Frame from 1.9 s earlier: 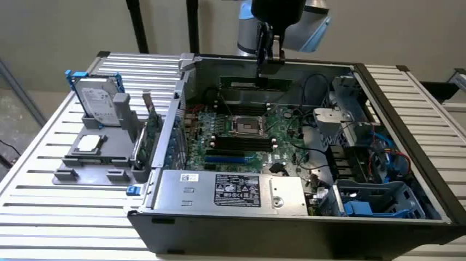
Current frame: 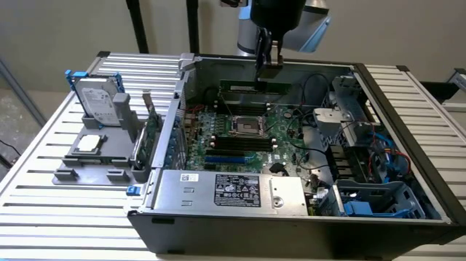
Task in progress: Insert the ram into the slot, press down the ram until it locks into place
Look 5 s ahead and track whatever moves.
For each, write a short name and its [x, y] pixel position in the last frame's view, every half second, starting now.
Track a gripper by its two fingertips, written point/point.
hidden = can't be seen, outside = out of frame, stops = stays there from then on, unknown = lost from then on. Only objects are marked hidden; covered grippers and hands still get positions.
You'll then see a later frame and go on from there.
green RAM stick: [254, 87] [251, 91] [249, 95] [248, 98] [247, 101] [247, 105] [246, 108] [246, 111] [246, 115] [246, 118] [245, 121]
gripper: [262, 81]/[262, 82] [258, 85]/[258, 86] [256, 88]/[256, 89] [255, 92]/[255, 93] [254, 95]/[255, 96] [254, 98]/[254, 99] [253, 102]/[253, 103] [252, 105]/[252, 106] [252, 108]/[252, 109] [251, 111]/[251, 112] [250, 114]/[251, 115]

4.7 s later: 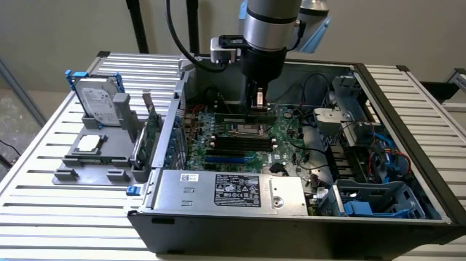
green RAM stick: [245, 120] [245, 122] [245, 125] [244, 129] [244, 132] [244, 134] [244, 135] [245, 136] [245, 138] stops
gripper: [251, 113]/[251, 113] [250, 116]/[250, 117] [250, 119]/[250, 120] [249, 122]/[249, 123] [249, 124]/[249, 125] [249, 126]/[249, 127] [249, 127]/[249, 128] [249, 128]/[249, 129] [250, 130]/[250, 131] stops

